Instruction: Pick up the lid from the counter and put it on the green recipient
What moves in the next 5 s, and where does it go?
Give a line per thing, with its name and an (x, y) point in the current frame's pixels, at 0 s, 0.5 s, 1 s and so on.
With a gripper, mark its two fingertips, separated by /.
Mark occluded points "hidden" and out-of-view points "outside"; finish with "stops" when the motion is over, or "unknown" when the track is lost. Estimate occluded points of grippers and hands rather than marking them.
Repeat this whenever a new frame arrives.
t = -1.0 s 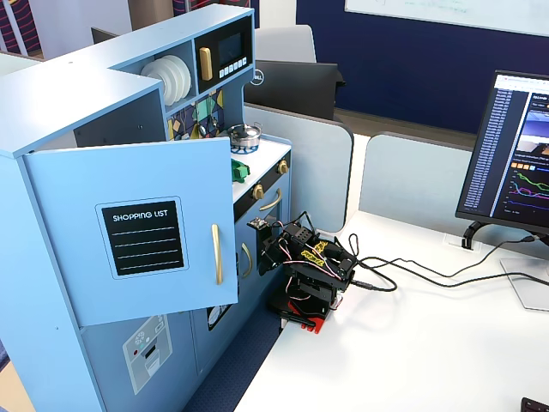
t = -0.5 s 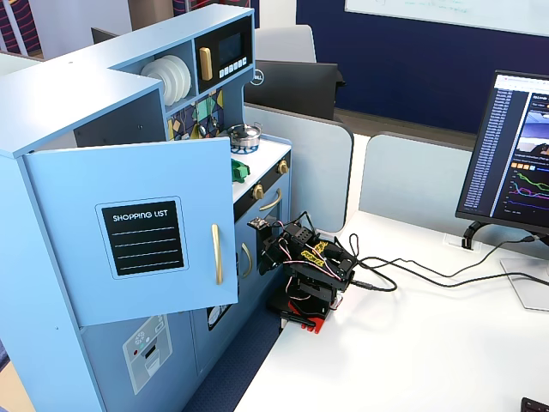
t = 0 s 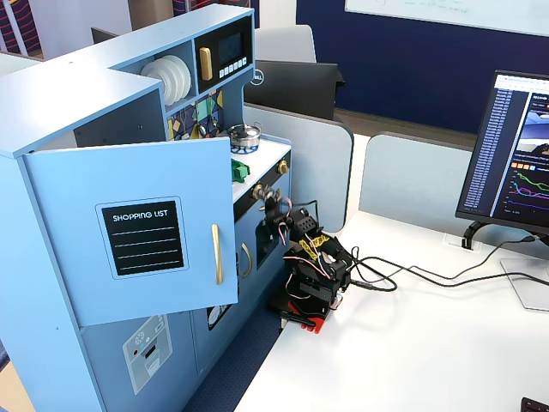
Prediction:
green lid: (225, 167) (225, 167) (225, 167) (225, 167) (223, 164) (217, 153) (202, 143) hidden hidden hidden hidden
black robot gripper: (258, 245)/(260, 243) (245, 183)/(248, 181) (234, 181)/(241, 179) (231, 179)/(241, 170) (226, 174)/(236, 166) (222, 161)/(231, 154) (211, 152)/(220, 146) (208, 161)/(217, 155) (206, 165)/(215, 159) stops

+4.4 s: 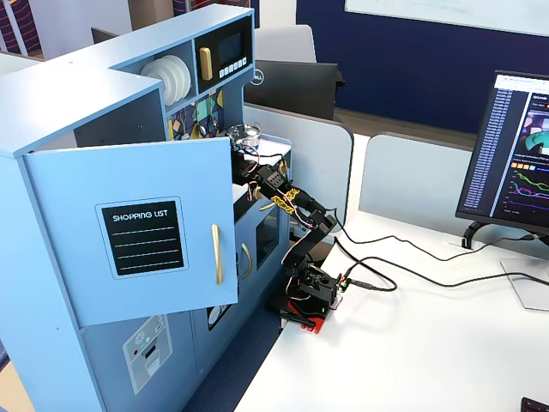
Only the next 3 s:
black robot gripper: (205, 167)/(214, 160) (209, 166)/(217, 159) (213, 165)/(220, 158) (220, 178)/(226, 171) (233, 227)/(237, 224) (245, 267)/(248, 265) (260, 280)/(262, 277)

